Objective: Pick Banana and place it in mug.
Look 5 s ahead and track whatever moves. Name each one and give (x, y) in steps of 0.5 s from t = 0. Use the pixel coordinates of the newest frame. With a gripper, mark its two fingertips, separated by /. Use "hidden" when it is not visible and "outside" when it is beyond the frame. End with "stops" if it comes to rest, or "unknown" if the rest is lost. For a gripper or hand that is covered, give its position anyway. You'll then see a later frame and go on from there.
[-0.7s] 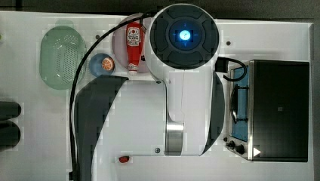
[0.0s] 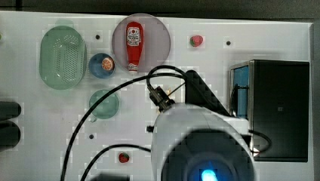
peeled yellow toy banana: (169, 104) (169, 104) hidden hidden (174, 103) (181, 98) (170, 94) (141, 95) (115, 98) (109, 104) (109, 103)
gripper: (187, 132)/(164, 101) (181, 115)/(163, 97) (178, 120)/(160, 109) (174, 119)/(156, 109) (170, 113)/(161, 108) (175, 114)/(166, 109) (180, 103)/(168, 97) (148, 102)/(136, 98) (105, 117)/(93, 116) (97, 116)/(85, 113) (100, 120)/(89, 115)

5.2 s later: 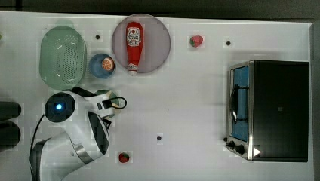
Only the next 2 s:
gripper: (105, 123)/(89, 116) (102, 116)/(80, 105) (135, 104)/(113, 85) (191, 122)/(172, 92) (205, 127)/(187, 96)

